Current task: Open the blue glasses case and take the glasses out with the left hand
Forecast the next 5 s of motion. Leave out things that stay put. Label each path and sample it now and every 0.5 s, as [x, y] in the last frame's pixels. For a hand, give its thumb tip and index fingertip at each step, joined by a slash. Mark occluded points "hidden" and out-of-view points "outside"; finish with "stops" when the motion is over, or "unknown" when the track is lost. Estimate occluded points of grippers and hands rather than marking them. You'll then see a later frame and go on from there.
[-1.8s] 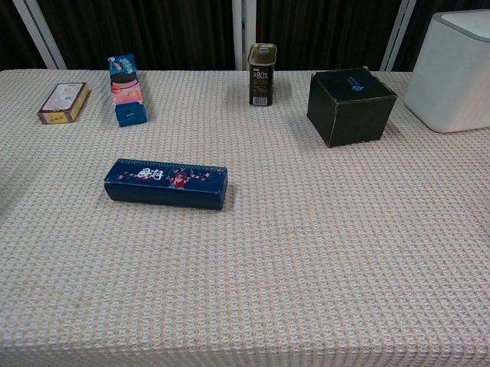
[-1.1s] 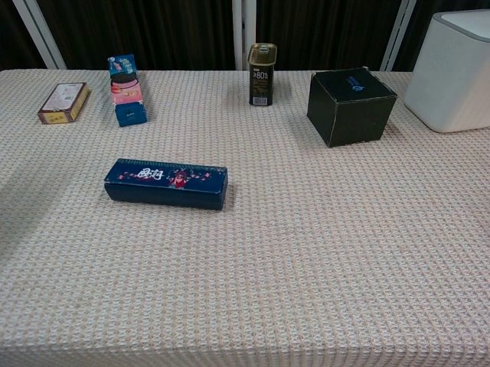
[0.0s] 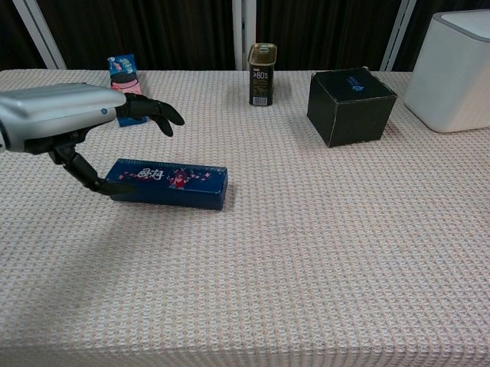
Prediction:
blue glasses case: [166, 184] [166, 184] [166, 184] [166, 184] [167, 184] [168, 185] [167, 183] [165, 177] [166, 172] stops
left robot hand: [134, 188]/[183, 123] [145, 191]/[187, 136] [148, 191]/[189, 139] [151, 189]/[190, 141] [152, 186]/[190, 141] [156, 185]/[190, 144] [155, 181]/[185, 145] [153, 170]/[179, 139] [150, 144]/[175, 110] [132, 132]/[161, 92] [91, 186]/[133, 148]

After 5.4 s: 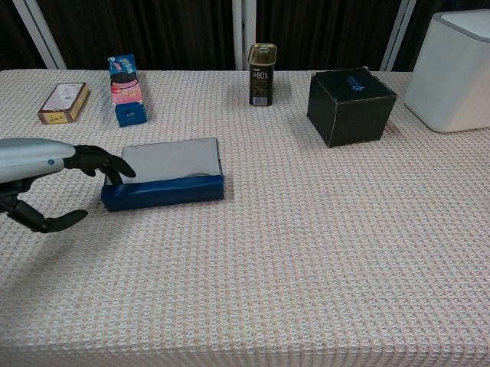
blue glasses case: [166, 174] [155, 191] [151, 198] [151, 198] [149, 198] [139, 200] [118, 202] [104, 208] [94, 215] [84, 232] [77, 245]
wire-frame glasses: [171, 187] [165, 197] [168, 201] [168, 201] [167, 201] [161, 198] [148, 195] [133, 190] [119, 190] [101, 202] [84, 213]
left robot hand: [87, 213]/[135, 176] [87, 242]/[144, 200] [142, 180]/[197, 135] [208, 189]/[258, 146] [205, 193]/[251, 159] [189, 188]/[231, 155] [163, 176]/[203, 145] [134, 166]/[171, 138] [103, 163]/[141, 138] [87, 168]/[120, 147] [63, 182]/[100, 163]

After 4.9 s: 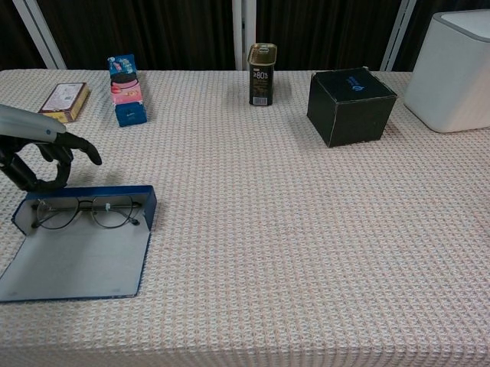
blue glasses case: [78, 244] [76, 248] [76, 248] [76, 248] [76, 248] [76, 248] [76, 248] [76, 250] [86, 247] [99, 213] [101, 196]
wire-frame glasses: [86, 213] [82, 215] [82, 215] [82, 215] [82, 215] [82, 215] [82, 215] [80, 218] [83, 216] [88, 191] [94, 182]
left robot hand: [63, 182]/[100, 164] [67, 182]/[97, 158] [76, 189]/[97, 158] [83, 201]/[109, 164] [94, 200]/[120, 160] [99, 202]/[125, 165] [102, 203]/[127, 167] [103, 203]/[129, 168] [105, 198]/[129, 163] [106, 170]/[129, 133] [110, 159]/[135, 119]

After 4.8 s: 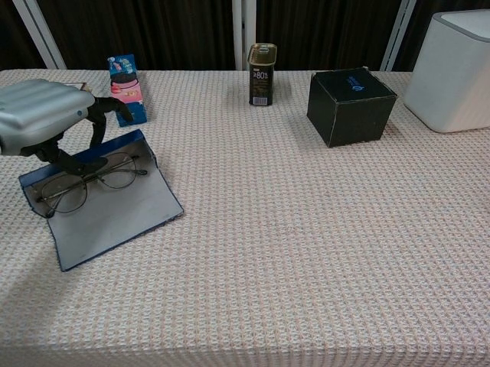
blue glasses case: [100, 198] [104, 193] [107, 190] [109, 190] [105, 186] stops
wire-frame glasses: [91, 183] [98, 181] [113, 204] [118, 210] [116, 204] [114, 198] [114, 198] [114, 198] [114, 198] [117, 202] [114, 210]
left robot hand: [107, 160]/[131, 121] [113, 158]/[142, 117] [117, 152]/[149, 112] [120, 152]/[153, 111] [112, 151]/[144, 96] [106, 166]/[131, 95] [110, 168]/[130, 102] [113, 208]/[133, 148] [121, 213]/[139, 155] [127, 218]/[146, 166] [130, 218]/[148, 177]

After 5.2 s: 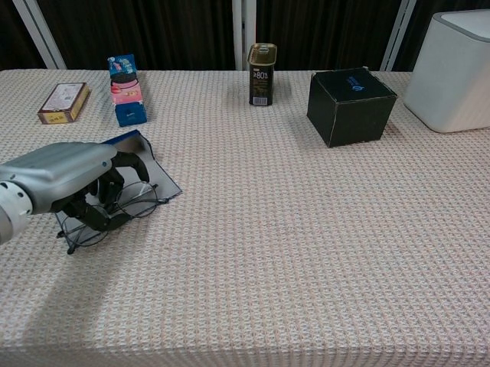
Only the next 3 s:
wire-frame glasses: [112, 215] [117, 210] [139, 199] [206, 206] [247, 222] [257, 229] [257, 229]
left robot hand: [131, 216]/[147, 182] [138, 211]/[153, 180] [159, 201]/[174, 170] [224, 210]/[239, 180] [260, 226]/[279, 186] [263, 234]/[293, 164] [142, 116]/[167, 33]

